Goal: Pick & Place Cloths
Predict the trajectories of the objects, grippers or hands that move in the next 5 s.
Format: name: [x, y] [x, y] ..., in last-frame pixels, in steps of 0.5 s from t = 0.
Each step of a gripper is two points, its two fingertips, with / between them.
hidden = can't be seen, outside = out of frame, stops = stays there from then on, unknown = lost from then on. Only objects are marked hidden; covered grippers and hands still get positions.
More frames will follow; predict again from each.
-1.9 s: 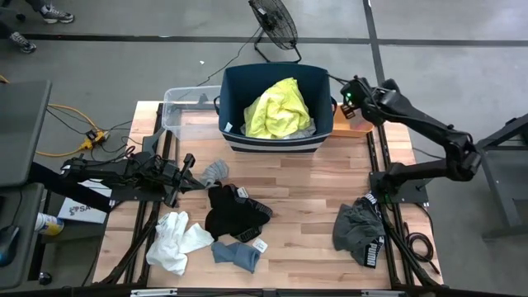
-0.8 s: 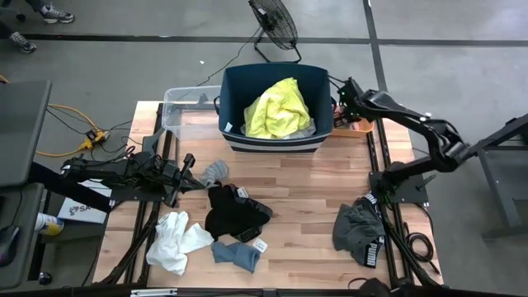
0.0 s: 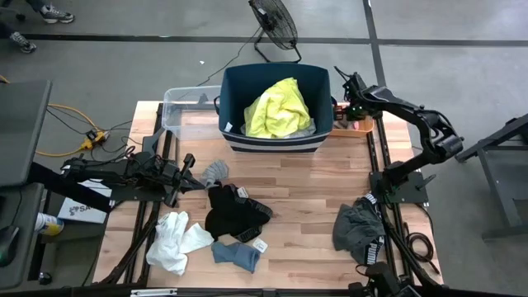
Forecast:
robot's right gripper: [349, 118]/[349, 118] [348, 119]/[348, 119] [348, 119]/[348, 119] [343, 117]/[349, 118] [347, 110]/[353, 110] [350, 115]/[350, 115] [350, 119]/[350, 119] [353, 115]/[353, 115] [357, 141]/[357, 141] [357, 168]/[357, 168] [354, 189]/[354, 189]

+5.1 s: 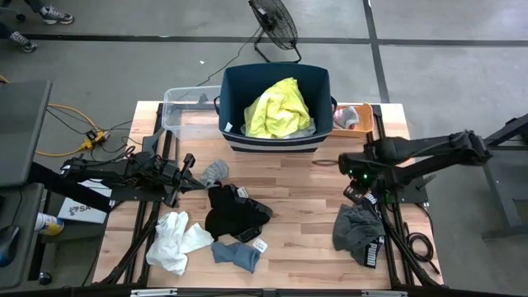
gray boxer briefs: [360, 230] [360, 230] [360, 230] [360, 230] [360, 230] [360, 229] [360, 227] [360, 225] [326, 227] [283, 229] [269, 228]
robot's right gripper: [354, 193]/[355, 192] [352, 217]/[354, 205] [363, 233]/[363, 217] [366, 237]/[363, 221] [366, 240]/[365, 223] [367, 244]/[366, 224] [366, 238]/[364, 222] [365, 227]/[364, 223] [359, 220]/[359, 219] [287, 229]/[287, 228] [277, 222]/[277, 221]

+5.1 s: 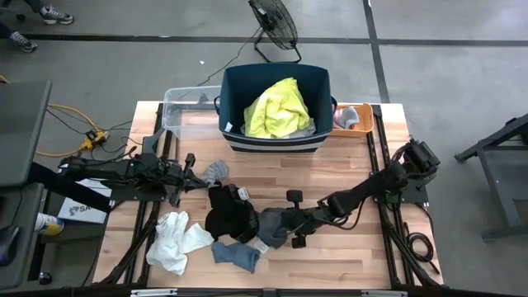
gray boxer briefs: [270, 228] [271, 224] [271, 205] [266, 194] [257, 184] [251, 175] [253, 169] [253, 171] [253, 175] stops
robot's left gripper: [208, 186]/[208, 186] [208, 185]/[208, 185] [208, 185]/[208, 185] [209, 174]/[209, 174] [208, 159]/[205, 176] [222, 157]/[220, 177] [243, 163]/[239, 184] [259, 163]/[256, 184] [258, 162]/[256, 181] [259, 164]/[259, 182] [259, 174]/[259, 177]
robot's right gripper: [277, 222]/[277, 221] [278, 216]/[278, 215] [280, 198]/[280, 196] [273, 188]/[274, 187] [263, 175]/[263, 173] [256, 169]/[256, 167] [259, 165]/[259, 164] [257, 167]/[257, 166] [253, 178]/[253, 176] stops

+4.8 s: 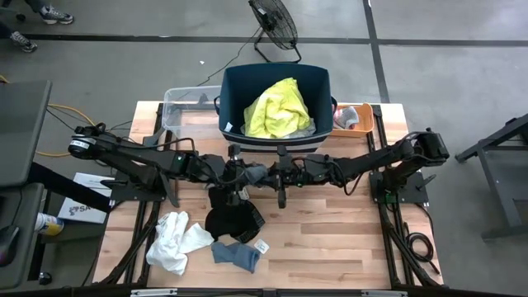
gray boxer briefs: [252, 176] [252, 176] [238, 167] [204, 127] [188, 106] [188, 91] [185, 90] [188, 95] [189, 101] [190, 104] [197, 109]
robot's left gripper: [259, 169]/[259, 177] [257, 174]/[257, 177] [237, 163]/[237, 166] [200, 125]/[201, 127] [184, 108]/[186, 110] [183, 94]/[185, 96] [182, 91]/[184, 92] [185, 90]/[187, 91] [184, 101]/[186, 102] [187, 101]/[189, 101] [193, 103]/[195, 103]
robot's right gripper: [253, 177]/[253, 176] [254, 179]/[255, 171] [261, 177]/[265, 160] stops

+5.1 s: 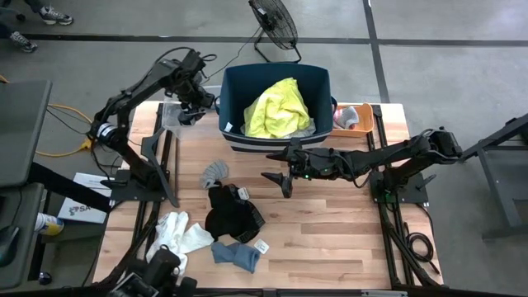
robot's left gripper: [194, 103]/[196, 103] [191, 103]/[195, 106] [186, 99]/[196, 107] [180, 91]/[191, 99] [176, 90]/[187, 98] [175, 115]/[183, 124] [179, 139]/[187, 148] [181, 166]/[184, 179] [176, 185]/[172, 201] [167, 212]/[162, 229] [161, 225]/[158, 242]
robot's right gripper: [262, 173]/[266, 157] [263, 174]/[267, 159] [263, 175]/[267, 160] [263, 175]/[267, 160] [264, 176]/[268, 161] [264, 176]/[269, 161] [264, 176]/[269, 161] [265, 179]/[270, 164] [268, 191]/[271, 175] [270, 197]/[272, 181] [274, 210]/[274, 192]

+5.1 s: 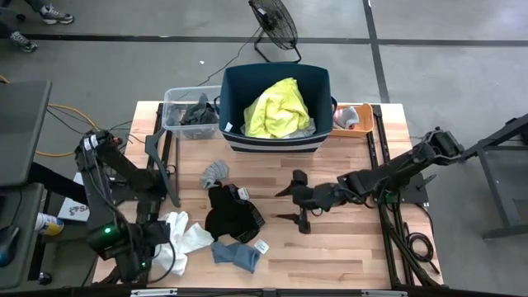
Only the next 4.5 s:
white socks: [176, 243] [176, 243] [176, 243] [176, 243] [176, 243] [176, 243] [178, 243] [182, 243] [191, 243] [200, 242]
robot's left gripper: [160, 226]/[158, 243] [161, 226]/[160, 243] [161, 229]/[161, 246] [157, 237]/[164, 250] [160, 234]/[171, 247] [163, 239]/[172, 255] [168, 237]/[169, 257] [176, 239]/[174, 255] [187, 249]/[187, 251] [193, 254]/[193, 256]
robot's right gripper: [276, 215]/[275, 197] [295, 215]/[292, 197] [308, 215]/[302, 197] stops

